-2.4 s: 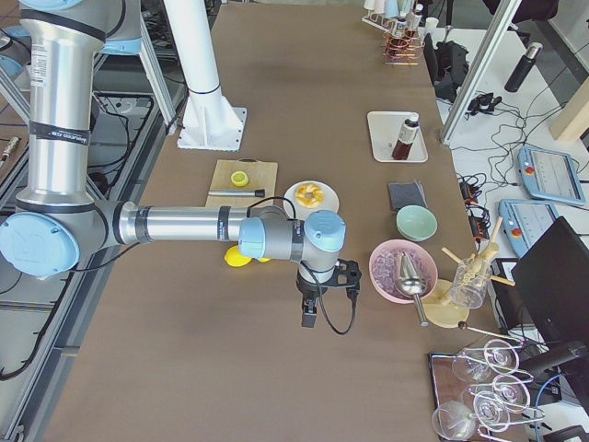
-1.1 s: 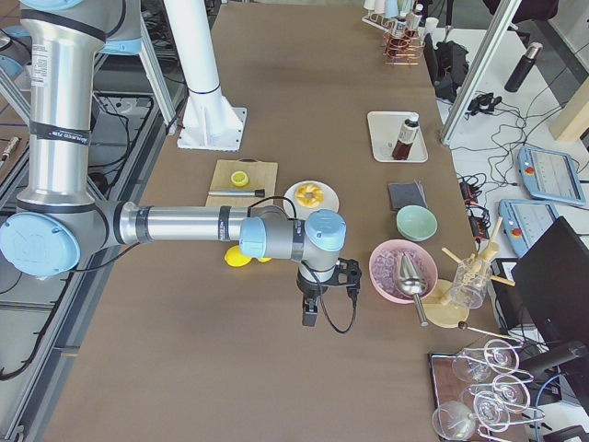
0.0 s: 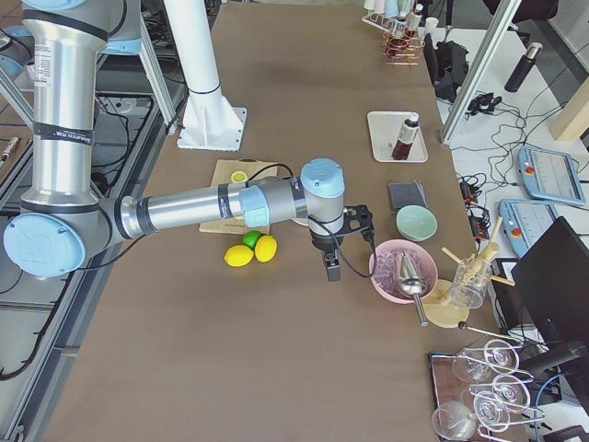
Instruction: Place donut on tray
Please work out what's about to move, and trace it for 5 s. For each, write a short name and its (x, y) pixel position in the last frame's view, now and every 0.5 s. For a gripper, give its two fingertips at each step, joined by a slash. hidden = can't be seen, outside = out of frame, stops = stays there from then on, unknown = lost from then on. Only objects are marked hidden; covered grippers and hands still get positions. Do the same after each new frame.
white round plate: (311, 203) (311, 203) (311, 203) (311, 203) (311, 203) (311, 203) (310, 202) (316, 184) (324, 153) (329, 121) (334, 90)
yellow glazed donut: hidden hidden (309, 195) hidden hidden hidden hidden hidden hidden hidden (335, 80)
left gripper: (334, 281)/(333, 275) (344, 258)/(344, 253) (342, 243)/(343, 237) (324, 238)/(324, 232) (314, 235)/(314, 228) (311, 232)/(311, 227) (309, 230)/(309, 225) (314, 211)/(314, 207) (320, 178)/(320, 174) (322, 143)/(323, 139) (325, 108)/(325, 104)

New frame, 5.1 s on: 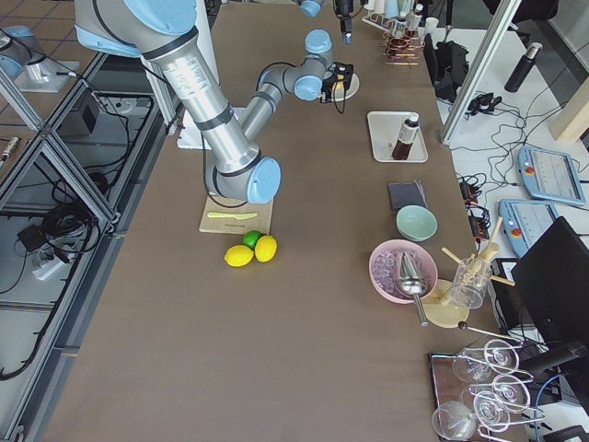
white round plate: (335, 86) (336, 80) (336, 74) (337, 69) stops
yellow glazed donut: (335, 80) (336, 75) (336, 70) (337, 65) stops
left gripper: (325, 103)/(326, 99) (326, 96)/(327, 93) (327, 89)/(328, 86) (329, 83)/(329, 79) stops
right gripper: (348, 43)/(348, 40) (345, 47)/(345, 43) (342, 51)/(342, 47) (339, 54)/(339, 51) stops

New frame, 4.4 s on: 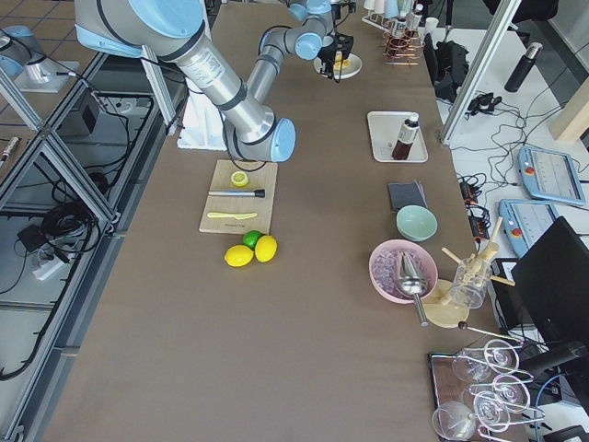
white round plate: (338, 65) (338, 65) (338, 65) (338, 65) (340, 65) (342, 65) (347, 67) (368, 77) (388, 87) (399, 99) (397, 110)
yellow glazed donut: (338, 62) (338, 62) (338, 62) (338, 62) (339, 62) (340, 63) (344, 65) (363, 74) (383, 83) (393, 96) (393, 108)
left gripper: (329, 79)/(330, 75) (329, 79)/(330, 75) (329, 78)/(330, 75) (329, 78)/(330, 74) (329, 78)/(330, 74) (328, 78)/(329, 74) (329, 82)/(330, 78) (340, 111)/(342, 107) (350, 139)/(354, 136) (357, 171)/(363, 167) (357, 206)/(364, 202)
right gripper: (336, 54)/(336, 52) (336, 54)/(336, 52) (336, 54)/(336, 51) (337, 54)/(337, 51) (339, 54)/(339, 51) (341, 55)/(341, 52) (345, 56)/(345, 54) (362, 65)/(362, 61) (379, 73)/(379, 69) (389, 84)/(389, 81) (389, 92)/(388, 88)

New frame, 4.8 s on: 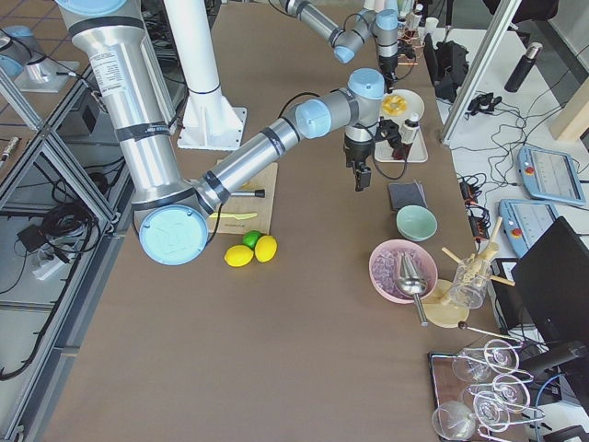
white round plate: (399, 108) (396, 114) (393, 121) (390, 127) stops
yellow glazed donut: (394, 105) (392, 112) (389, 118) (387, 124) stops
left gripper: (359, 192)/(366, 187) (353, 228)/(362, 224) (348, 264)/(357, 261) (342, 298)/(352, 297) (331, 314)/(341, 313) (320, 330)/(330, 329) (314, 339)/(324, 339) stops
right gripper: (389, 93)/(389, 89) (388, 91)/(386, 86) (387, 90)/(383, 84) (387, 88)/(380, 81) outside outside outside outside outside outside outside

